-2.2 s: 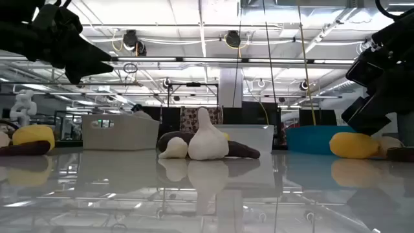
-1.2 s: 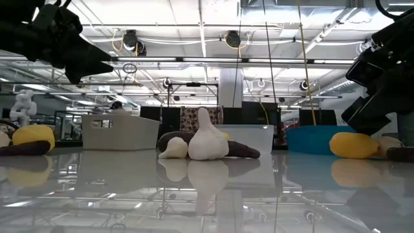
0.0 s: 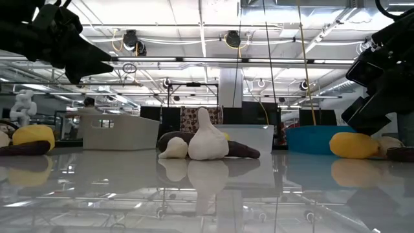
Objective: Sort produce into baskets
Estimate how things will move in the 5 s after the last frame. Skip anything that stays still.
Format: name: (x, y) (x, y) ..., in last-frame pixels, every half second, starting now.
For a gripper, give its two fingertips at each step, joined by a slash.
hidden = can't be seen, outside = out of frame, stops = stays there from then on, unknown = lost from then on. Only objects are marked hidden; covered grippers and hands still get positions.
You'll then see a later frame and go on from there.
large white garlic bulb: (208, 138) (208, 138) (208, 138) (208, 138) (208, 138) (208, 138) (208, 138) (208, 138) (210, 138) (187, 129) (159, 119)
robot's left gripper: (114, 69)/(111, 59) (113, 69)/(111, 59) (117, 54)/(115, 42) (119, 52)/(116, 38) (136, 52)/(129, 37) (168, 48)/(155, 38) (219, 88)/(212, 90) (216, 115)/(208, 119) (208, 125)/(206, 127) (200, 87)/(200, 87) (154, 76)/(155, 77)
robot's right gripper: (361, 117)/(351, 126) (361, 116)/(350, 125) (329, 60)/(320, 70) (326, 2)/(316, 14) (284, 7)/(278, 16) (238, 24)/(233, 34) (242, 24)/(234, 37) (248, 39)/(239, 50) (245, 41)/(238, 51) stops

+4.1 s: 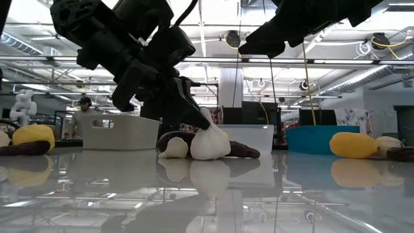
large white garlic bulb: (210, 138) (182, 127) (153, 117) (130, 108) hidden hidden hidden hidden hidden hidden hidden
cream garlic bulb: (386, 147) (386, 147) (386, 147) (386, 147) (386, 147) (386, 147) (386, 147) (386, 147) (386, 147) (386, 148) (378, 134)
robot's left gripper: (208, 124)/(207, 125) (191, 81)/(191, 81) (148, 80)/(148, 80) (134, 100)/(134, 100) (132, 98)/(136, 102) (136, 80)/(138, 78) (151, 47)/(152, 40) (156, 58)/(157, 52) stops
robot's right gripper: (245, 42)/(238, 52) (245, 42)/(238, 52) (244, 41)/(237, 51) (243, 47)/(237, 56) (242, 47)/(238, 58) (291, 70)/(293, 87) (386, 115)/(394, 119) (381, 128)/(388, 128) (392, 145)/(393, 141) (402, 154)/(399, 150) (409, 141)/(407, 138)

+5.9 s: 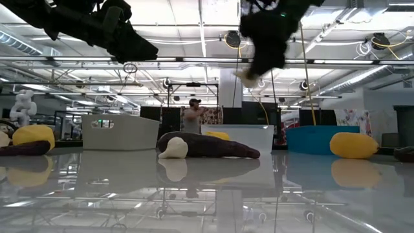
cream garlic bulb: (248, 78) (190, 69) (151, 82) (129, 99) hidden hidden hidden hidden hidden hidden hidden
robot's left gripper: (157, 57)/(158, 51) (148, 72)/(152, 69) (106, 83)/(116, 87) (102, 84)/(112, 88) (104, 86)/(113, 90) (118, 89)/(125, 90) (149, 22)/(140, 6) outside outside (118, 5)/outside (37, 67)/outside
robot's right gripper: (242, 77)/(244, 80) (170, 56)/(175, 59) (144, 85)/(150, 89) (119, 101)/(127, 103) (127, 94)/(140, 98) (182, 79)/(193, 85) (233, 3)/(239, 19) outside outside/(300, 11) outside/(303, 18) (314, 2)/(301, 29)

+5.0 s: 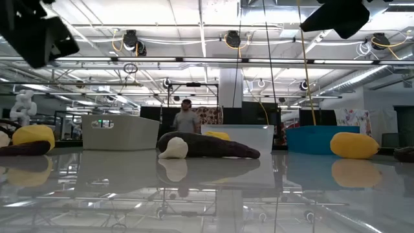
cream garlic bulb: hidden hidden hidden hidden hidden hidden (103, 55) (133, 85) hidden hidden hidden
robot's left gripper: (37, 67)/outside outside outside outside outside outside (137, 53)/(130, 50) (132, 88)/(135, 90) (123, 105)/(129, 106) (123, 103)/(132, 105) (117, 93)/(123, 86)
robot's right gripper: (314, 2)/(301, 29) (311, 1)/(299, 28) (311, 1)/(299, 29) (311, 1)/(299, 29) (310, 2)/(299, 29) (310, 2)/(299, 29) (302, 7)/(293, 32) (285, 21)/(282, 41) (268, 35)/(271, 51) (262, 42)/(267, 55) (259, 46)/(264, 57)

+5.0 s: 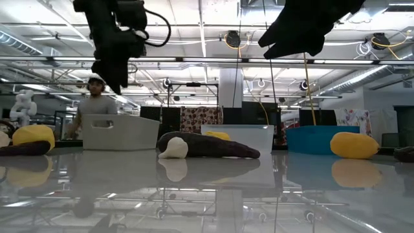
robot's left gripper: (118, 94)/(125, 88) (71, 83)/(70, 73) (89, 81)/(81, 70) (130, 88)/(122, 78) (166, 111)/(168, 93) (199, 122)/(213, 84) (225, 148)/(246, 136) (206, 109)/(216, 103) (177, 123)/(181, 128) (167, 139)/(176, 145) (170, 155)/(177, 159)
robot's right gripper: (259, 46)/(264, 57) (259, 45)/(265, 58) (259, 45)/(264, 58) (270, 48)/(271, 58) (364, 55)/(350, 72) outside outside outside outside outside outside

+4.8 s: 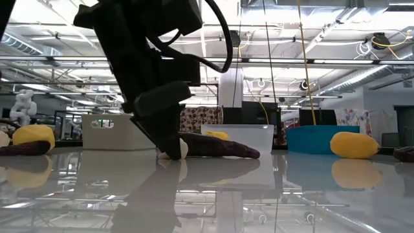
small white garlic bulb: (175, 149) (188, 148) (192, 148) (174, 129) (150, 104) hidden hidden hidden hidden hidden hidden
robot's left gripper: (167, 154)/(176, 160) (178, 155)/(181, 156) (181, 156)/(181, 156) (200, 78)/(200, 78) (143, 96)/(143, 96) (137, 106)/(137, 106) (132, 105)/(136, 107) (106, 79)/(110, 75) (129, 74)/(130, 65) (196, 11)/outside outside

